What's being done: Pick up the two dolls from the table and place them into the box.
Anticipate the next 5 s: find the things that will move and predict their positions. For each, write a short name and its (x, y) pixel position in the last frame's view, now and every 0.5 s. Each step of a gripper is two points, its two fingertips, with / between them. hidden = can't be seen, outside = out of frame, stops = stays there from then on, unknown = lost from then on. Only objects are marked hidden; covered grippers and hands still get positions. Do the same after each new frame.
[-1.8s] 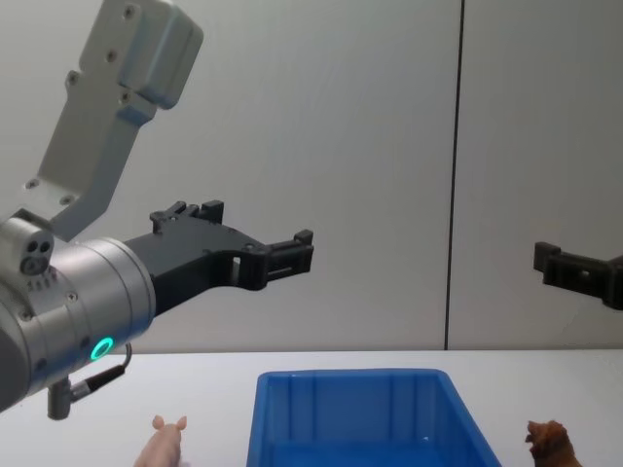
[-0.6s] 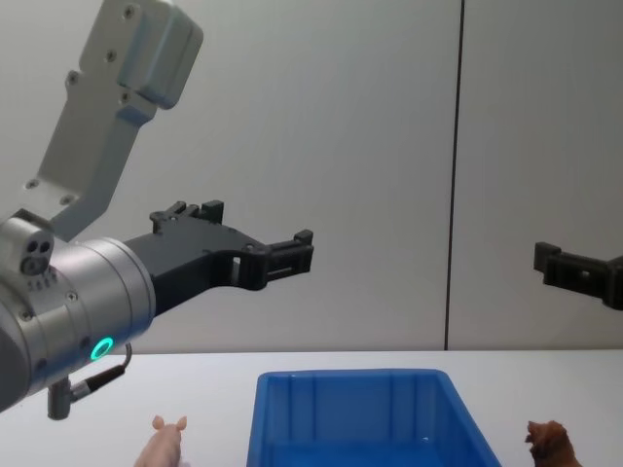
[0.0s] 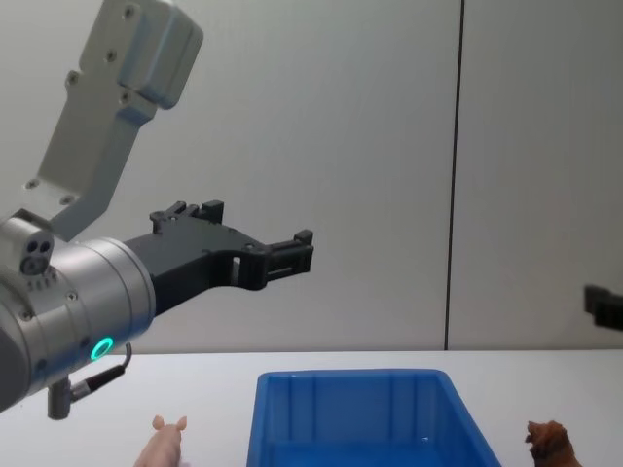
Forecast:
blue toy duck: hidden hidden hidden hidden hidden hidden hidden (621, 360) (553, 309) (457, 325) hidden
right gripper: (591, 303)/(621, 286) outside outside outside outside outside outside outside (517, 306)/(557, 298) (445, 338)/(479, 329) (381, 374)/(423, 360)

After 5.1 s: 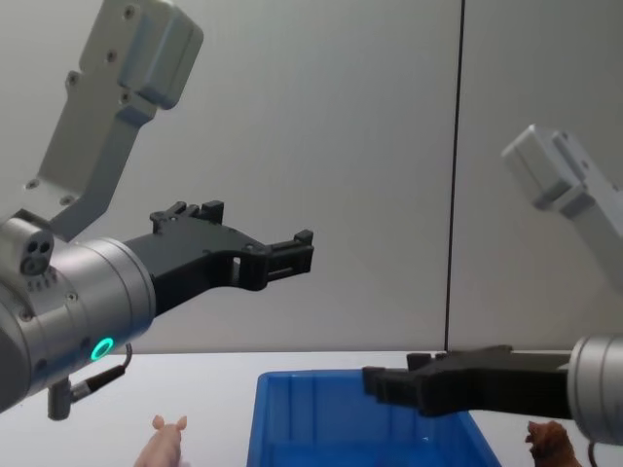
brown toy lion: (556, 457) (556, 457) (556, 457) (556, 457) (556, 457) (556, 457) (556, 457) (558, 452) (557, 416) (507, 359) (421, 401)
right gripper: (369, 381)/(414, 366) (407, 386)/(464, 368) (446, 390)/(515, 371) (484, 395)/(566, 374) (511, 432)/(593, 410) (533, 463)/(613, 444) (530, 465)/(604, 465) outside (542, 435)/(584, 422) (491, 364)/(535, 351) (437, 373)/(492, 357)

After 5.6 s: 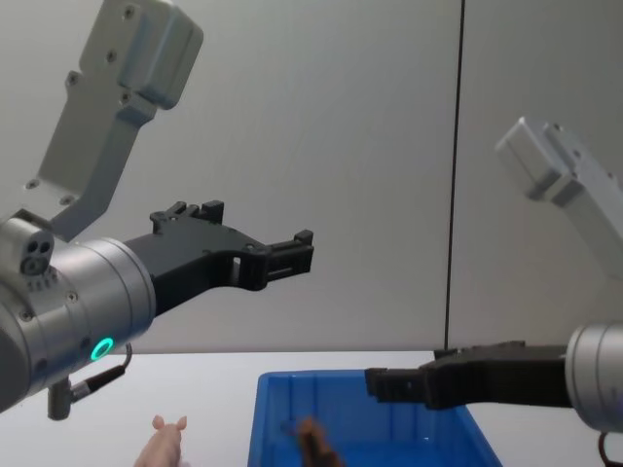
brown toy lion: (318, 452) (298, 458) stops
left gripper: (307, 250)/(216, 215) (305, 252)/(214, 215) (276, 254)/(184, 215) (227, 279)/(132, 241) (202, 326)/(107, 302) (209, 367)/(118, 355) (208, 404)/(122, 396) (200, 441)/(117, 434) (190, 465)/(109, 460) (178, 465)/(118, 464) (166, 464)/(114, 459)
right gripper: (372, 383)/(440, 363) (374, 365)/(451, 344) (377, 353)/(456, 334) (379, 348)/(458, 330) stops

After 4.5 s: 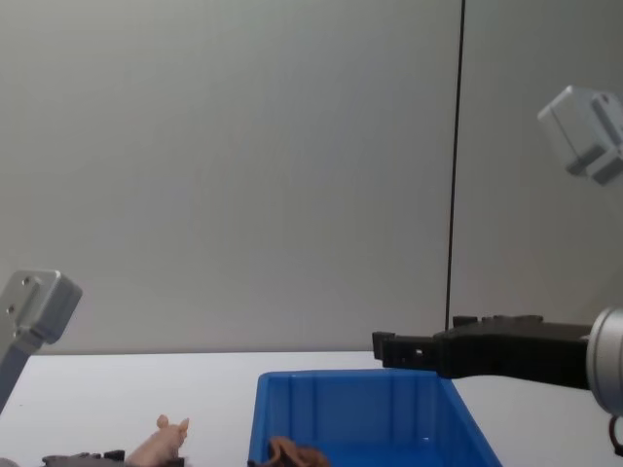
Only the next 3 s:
brown toy lion: (294, 459) (294, 459) (294, 459) (294, 459) (294, 459) (294, 459) (313, 463)
pink toy pig: (157, 449) (152, 443) (175, 372) (199, 301) (258, 285) (303, 293) (326, 410)
left gripper: (178, 465)/(118, 464) (166, 464)/(114, 459) (191, 389)/(140, 384) (215, 314)/(165, 309) (273, 298)/(222, 291) (317, 308)/(266, 298) (351, 325)/(304, 306)

